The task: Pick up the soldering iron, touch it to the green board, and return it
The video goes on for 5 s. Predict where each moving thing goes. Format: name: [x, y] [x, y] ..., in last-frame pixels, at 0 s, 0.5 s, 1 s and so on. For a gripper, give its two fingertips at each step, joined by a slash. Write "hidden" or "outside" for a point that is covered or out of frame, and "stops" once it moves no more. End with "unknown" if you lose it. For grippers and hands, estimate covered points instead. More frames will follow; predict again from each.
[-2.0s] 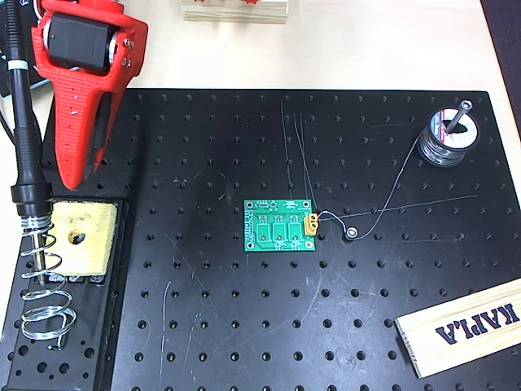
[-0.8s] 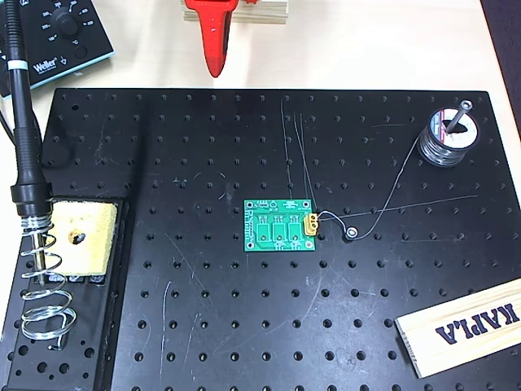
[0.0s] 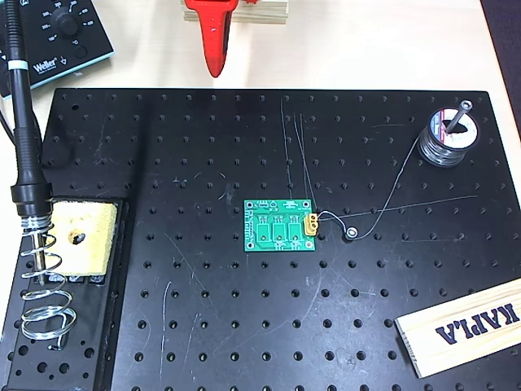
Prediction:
gripper: [217, 75]/[217, 75] [217, 75]/[217, 75] [217, 75]/[217, 75] [217, 75]/[217, 75] [210, 77]/[210, 77] [202, 37]/[202, 37] [159, 94]/[154, 96] [90, 145]/[77, 156] [62, 153]/[49, 167] [29, 162]/[13, 177] [20, 162]/[8, 172]

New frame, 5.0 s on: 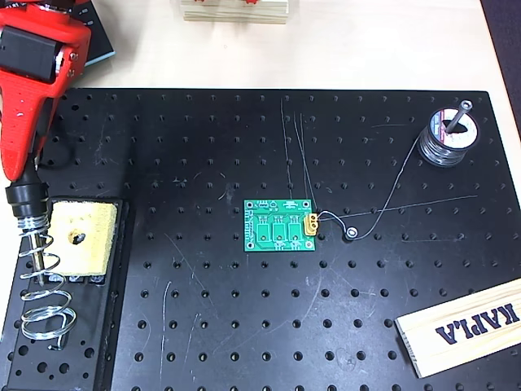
black soldering iron: [20, 134] [10, 138] [8, 94] [2, 57] [73, 12] [196, 72] [236, 99] [240, 114] [230, 116] [222, 124] [222, 125]
gripper: [20, 162]/[8, 172] [5, 169]/[0, 172] [2, 121]/outside outside [69, 16]/[64, 16] [201, 89]/[199, 92] [257, 126]/[256, 130] [263, 143]/[262, 147] [252, 146]/[250, 150] [244, 151]/[243, 155] [245, 154]/[243, 158]

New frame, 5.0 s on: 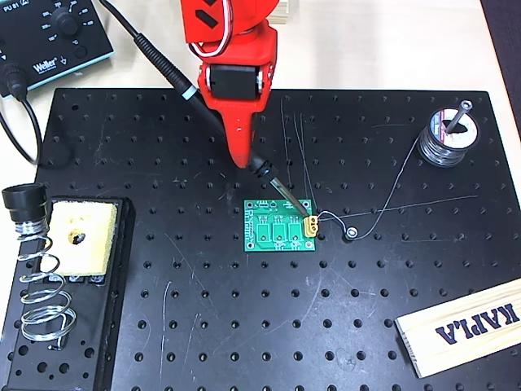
black soldering iron: [222, 125] [222, 125] [222, 127] [221, 127] [221, 127] [221, 128] [215, 125] [199, 118] [192, 124] [199, 150] [202, 159]
gripper: [245, 154]/[243, 158] [245, 154]/[243, 158] [245, 154]/[243, 158] [244, 154]/[243, 158] [244, 156]/[243, 160] [244, 156]/[243, 160] [244, 156]/[243, 160] [229, 148]/[228, 152] [215, 155]/[214, 160] [230, 184]/[229, 188] [230, 185]/[229, 190]

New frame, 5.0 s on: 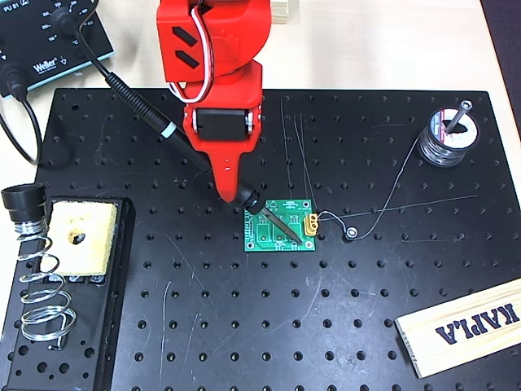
black soldering iron: [202, 159] [203, 160] [204, 157] [204, 157] [204, 158] [204, 158] [204, 159] [193, 157] [126, 138] [23, 84] [2, 103]
gripper: [230, 185]/[229, 190] [230, 183]/[229, 187] [230, 179]/[229, 183] [230, 180]/[229, 185] [230, 180]/[229, 185] [230, 180]/[229, 185] [232, 180]/[231, 185] [230, 181]/[230, 186] [143, 160]/[140, 165] outside outside

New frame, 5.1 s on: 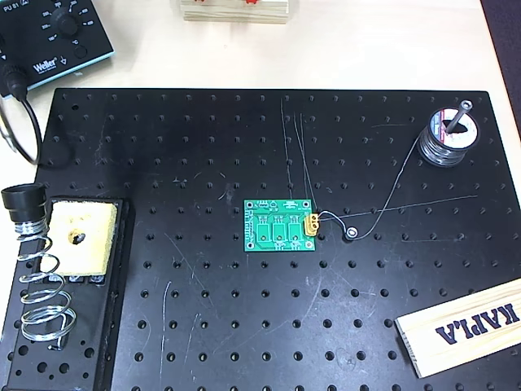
black soldering iron: [2, 110] [4, 84] [2, 81] [2, 97] [2, 124] [13, 118] [21, 110] [23, 110] [8, 119] [23, 122] [23, 116]
gripper: outside outside outside outside outside [12, 122]/[4, 125] [101, 153]/[93, 157] [61, 134]/[53, 138] [29, 142]/[22, 145] [56, 146]/[37, 157] [44, 140]/[20, 154]

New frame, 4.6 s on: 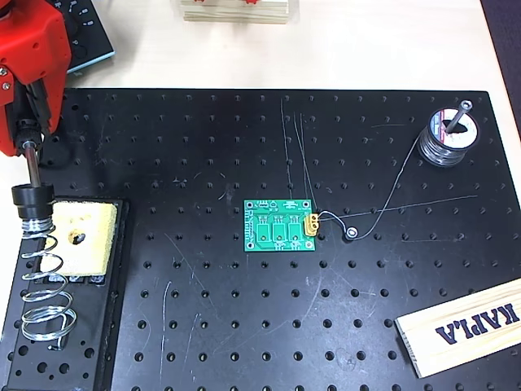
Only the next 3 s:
black soldering iron: [27, 122] [22, 115] [17, 107] [17, 101] [20, 95] [17, 87] [6, 76]
gripper: [56, 146]/[37, 156] [39, 138]/[14, 152] [29, 116]/outside [29, 99]/outside [28, 91]/[4, 103] [26, 75]/[24, 75] outside

